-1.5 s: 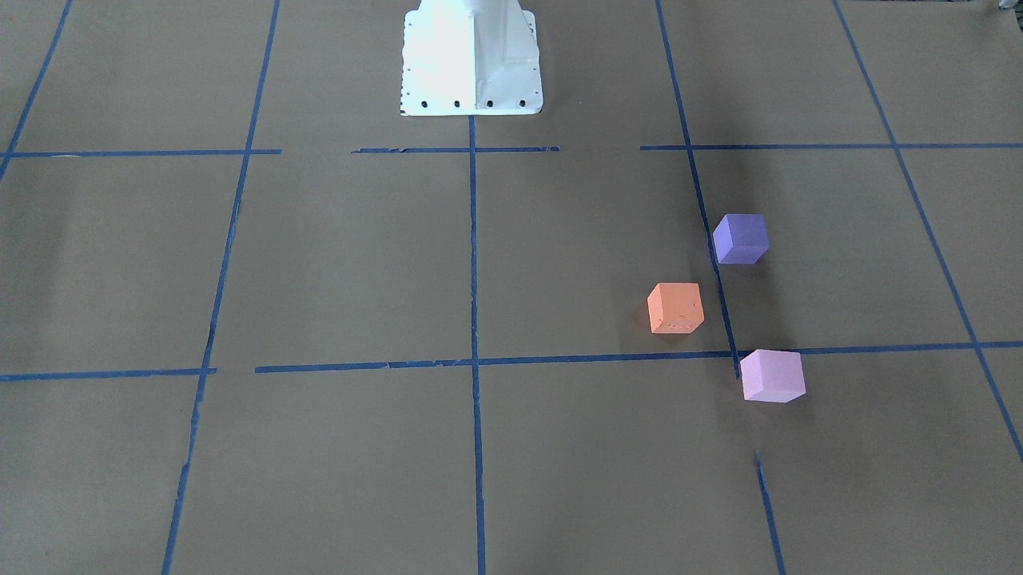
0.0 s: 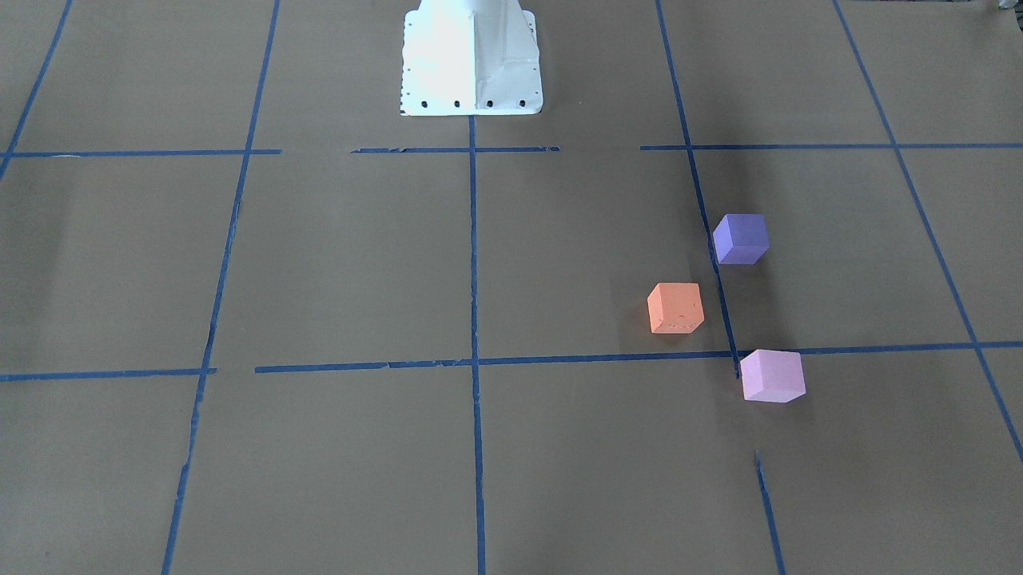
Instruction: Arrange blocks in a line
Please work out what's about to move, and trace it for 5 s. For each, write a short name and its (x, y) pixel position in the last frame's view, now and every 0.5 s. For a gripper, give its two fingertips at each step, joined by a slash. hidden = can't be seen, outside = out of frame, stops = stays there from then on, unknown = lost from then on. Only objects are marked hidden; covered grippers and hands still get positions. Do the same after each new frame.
robot's left gripper: outside outside outside/(1021, 188) outside/(969, 209) (913, 252)/(852, 244) (772, 276)/(713, 266) (741, 285)/(685, 282) (720, 294)/(665, 297) (705, 291)/(652, 298) (690, 289)/(639, 292) (694, 293)/(643, 295)

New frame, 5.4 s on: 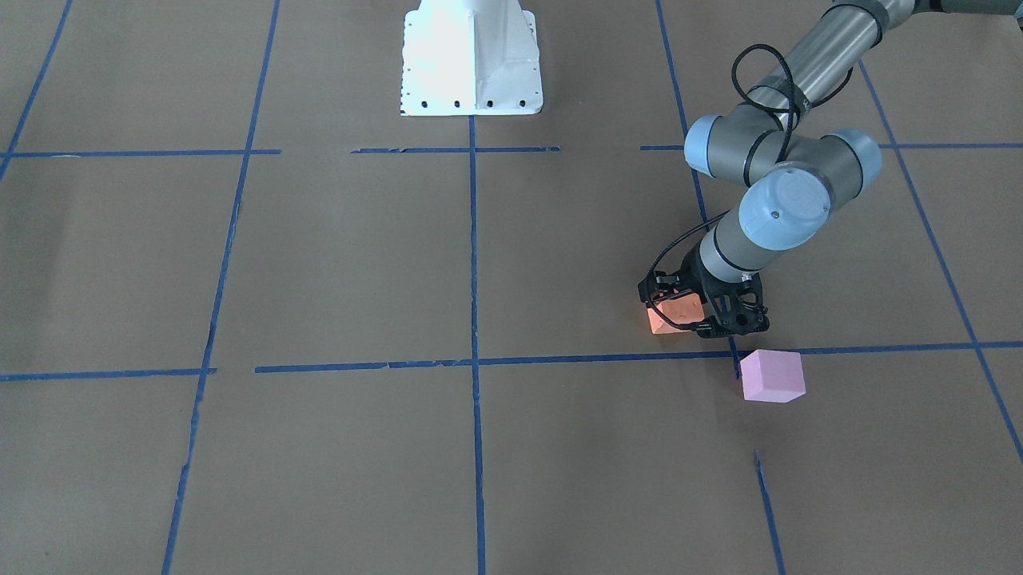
orange block: (675, 308) (675, 308) (714, 303) (758, 297) (780, 293) (767, 292) (756, 291) (757, 294) stops
robot's left gripper: (697, 297)/(648, 301) (694, 302)/(650, 306) (688, 306)/(654, 308) (739, 297)/(704, 298) (812, 286)/(776, 286) (793, 289)/(760, 289) (770, 288)/(738, 287) (768, 289)/(736, 288) (770, 293)/(739, 293) stops

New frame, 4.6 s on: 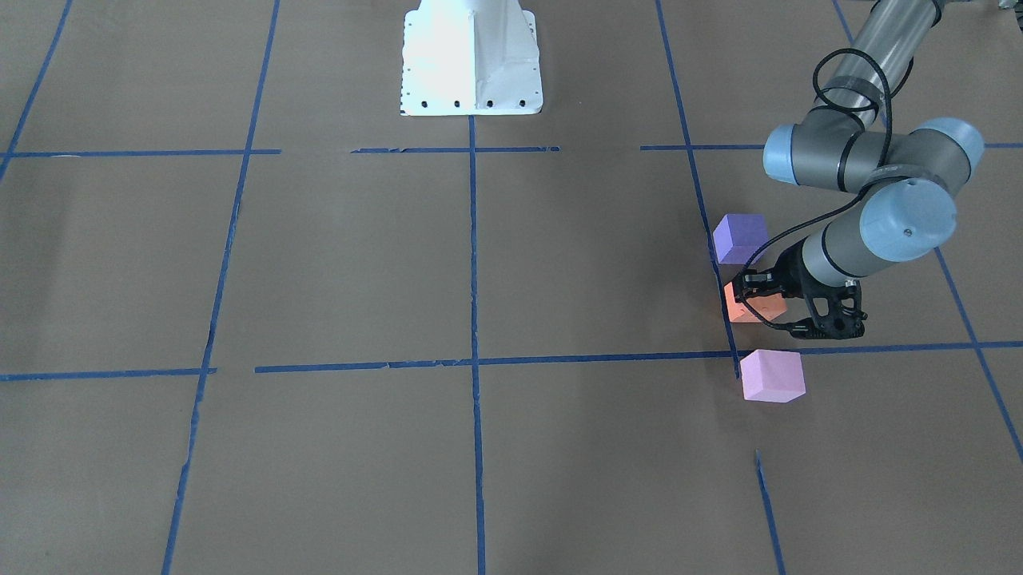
robot's left gripper: (767, 296)/(736, 296) (771, 299)/(741, 299) (772, 301)/(741, 301) (785, 299)/(733, 299) (821, 298)/(766, 299) (954, 299)/(890, 295) outside outside outside outside outside

